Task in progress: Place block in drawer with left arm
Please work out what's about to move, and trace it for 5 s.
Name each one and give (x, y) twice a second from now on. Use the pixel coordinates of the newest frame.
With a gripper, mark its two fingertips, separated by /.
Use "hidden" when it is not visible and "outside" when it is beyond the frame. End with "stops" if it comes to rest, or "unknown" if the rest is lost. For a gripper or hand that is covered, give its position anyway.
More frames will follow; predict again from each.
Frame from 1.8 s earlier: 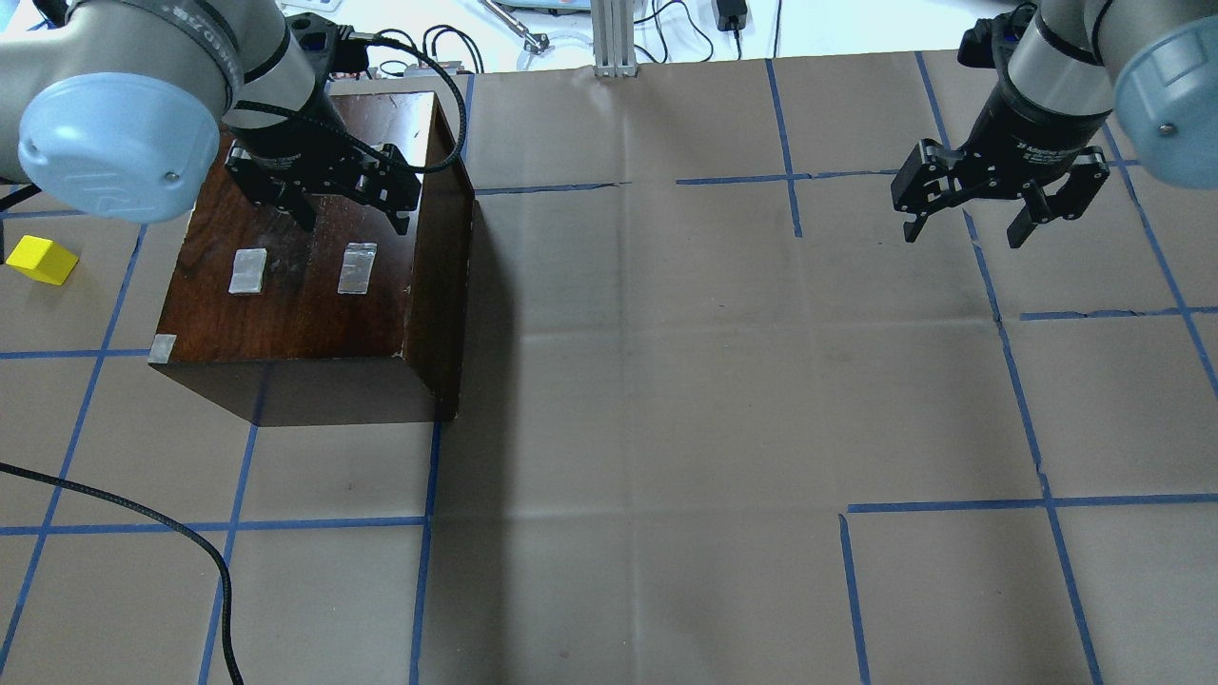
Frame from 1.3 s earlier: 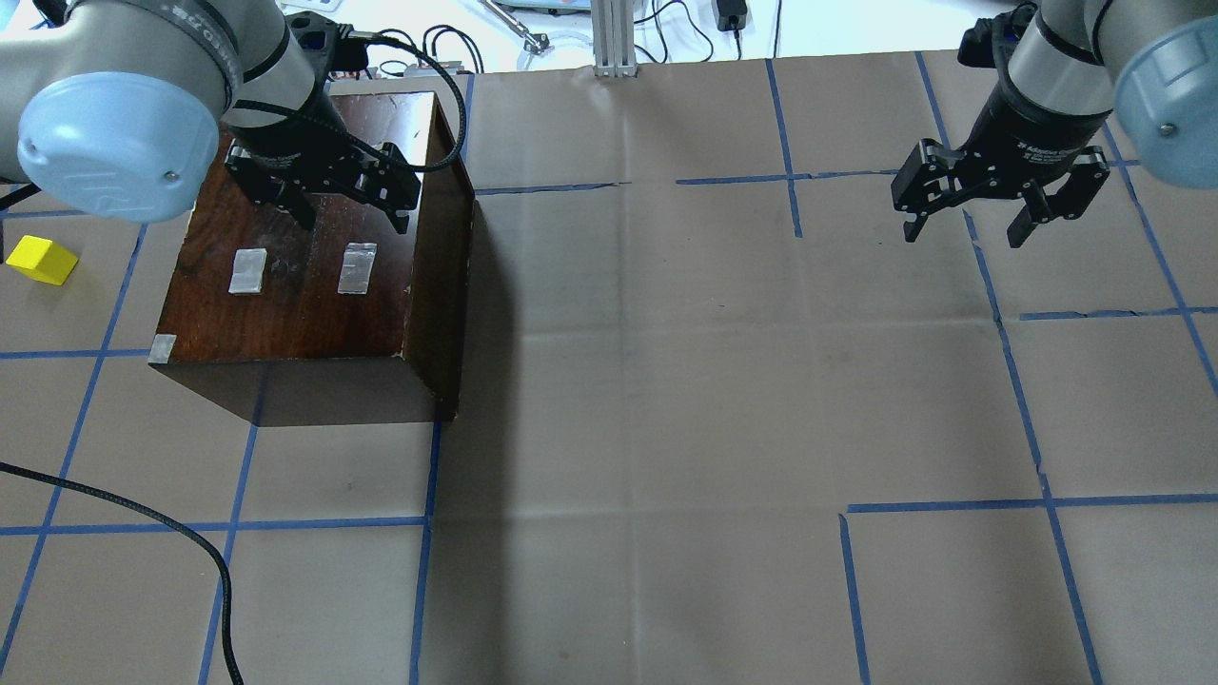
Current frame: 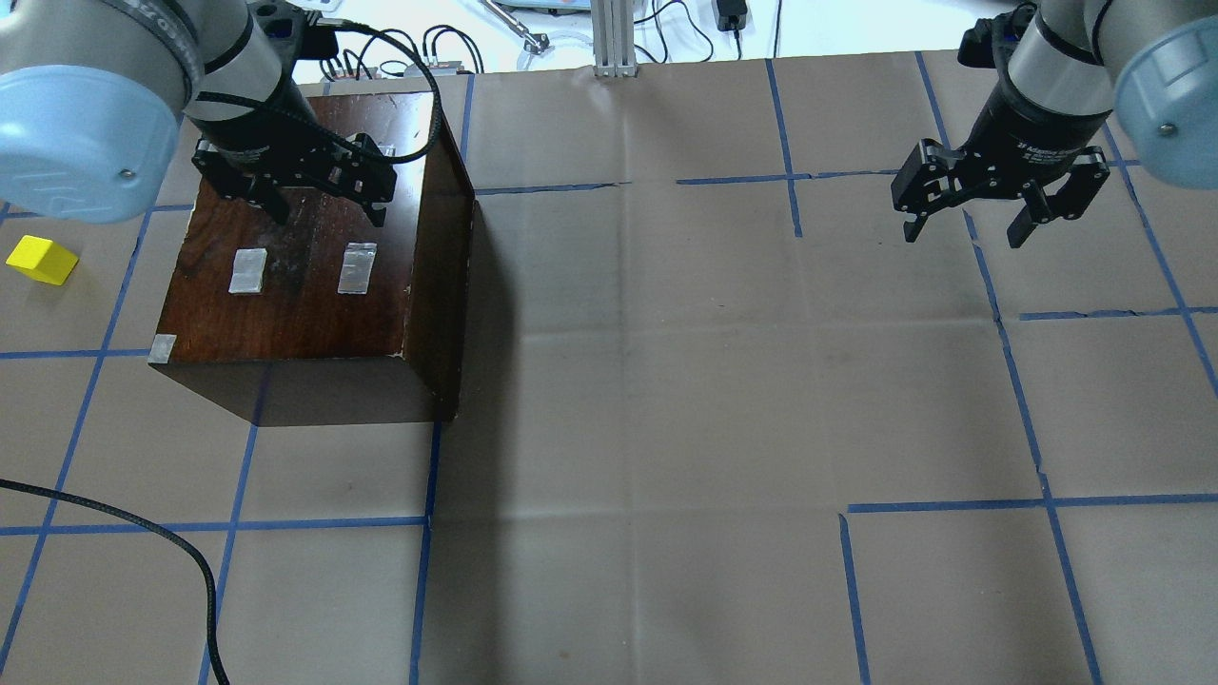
robot's left gripper: (287, 216)/(375, 216) (172, 221)/(260, 209) (68, 251)/(153, 229) (52, 249)/(127, 233) (100, 248)/(160, 230) (123, 249)/(177, 228) (145, 248)/(193, 227) (154, 255)/(201, 234) (155, 258)/(202, 238) (150, 265)/(197, 250) (121, 284)/(171, 271)

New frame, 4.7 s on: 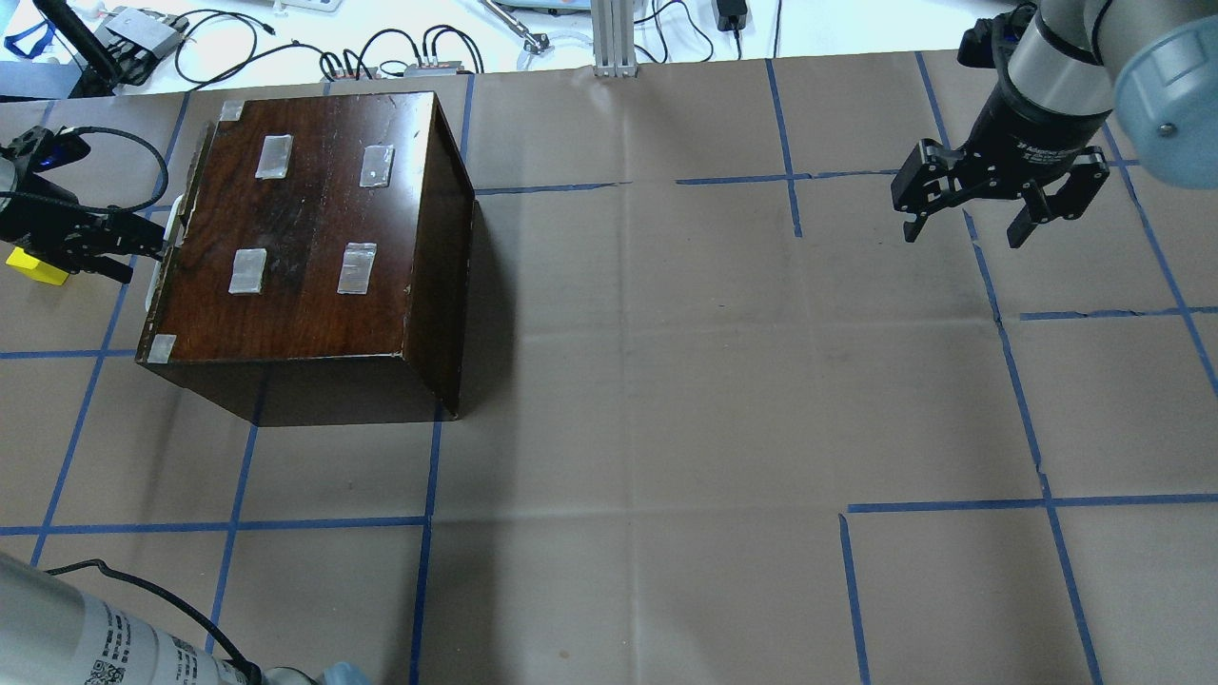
light wooden drawer: (244, 253) (223, 255) (203, 256) (180, 259) (168, 262) (162, 262) stops
robot's left gripper: (135, 275)/(184, 262) (106, 290)/(157, 276) (83, 298)/(134, 282) (60, 305)/(109, 291) (40, 313)/(89, 299) (33, 310)/(82, 298) (1, 287)/(55, 277) outside/(12, 264) outside/(9, 252) outside/(25, 249) outside/(49, 253)

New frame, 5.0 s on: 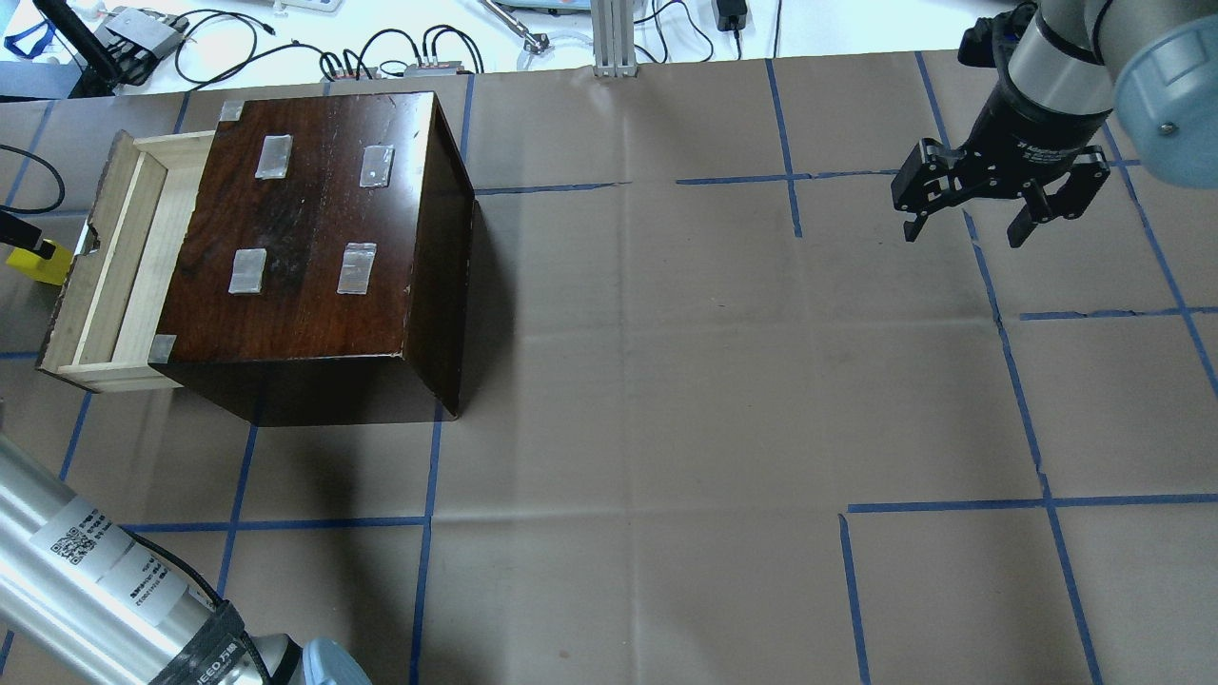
yellow block: (42, 261) (42, 261) (41, 260) (16, 239) (0, 226) (38, 261) (75, 261) (126, 261) (138, 266) (142, 271) (147, 276)
robot's left gripper: outside/(49, 253) (19, 250)/(67, 255) (30, 252)/(74, 257) (30, 247)/(58, 250) outside outside/(39, 248) (105, 261)/(147, 257) (130, 262)/(170, 257) (139, 266)/(178, 262) (140, 267)/(179, 263) (129, 261)/(182, 256)

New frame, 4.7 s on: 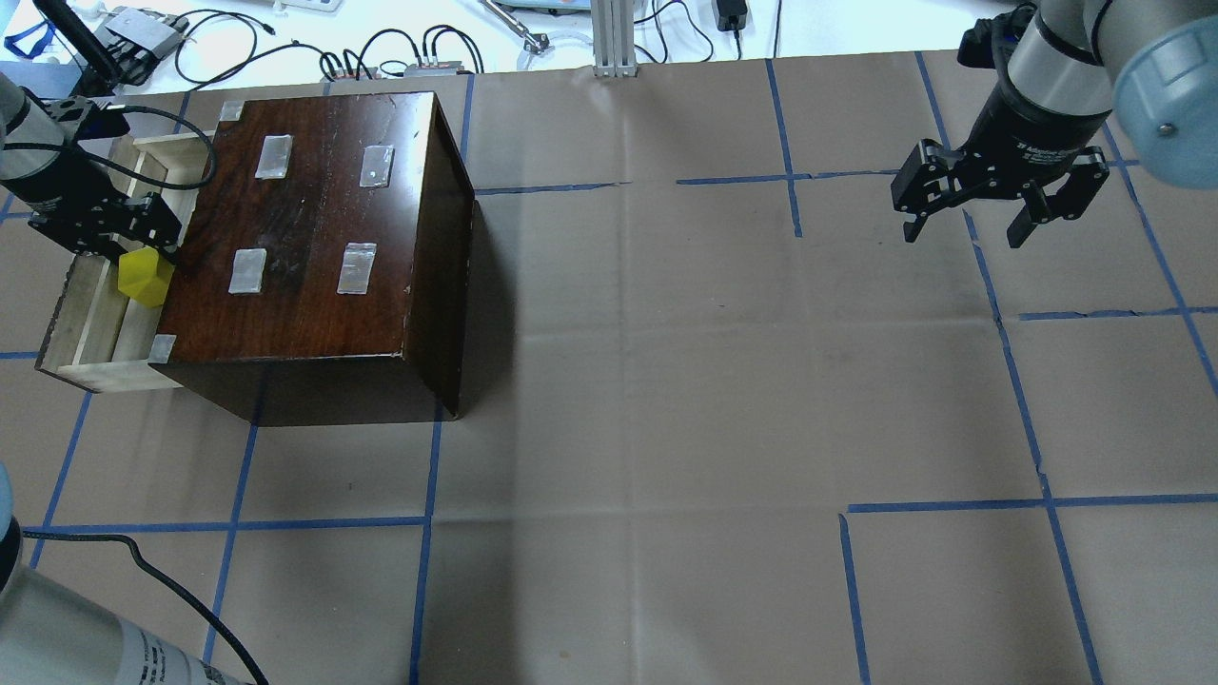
robot's left gripper: (135, 266)/(182, 261) (116, 251)/(173, 246) (83, 214)/(154, 210) (202, 187)/(285, 180) (318, 249)/(405, 239) (325, 281)/(412, 272) (327, 280)/(413, 274) stops

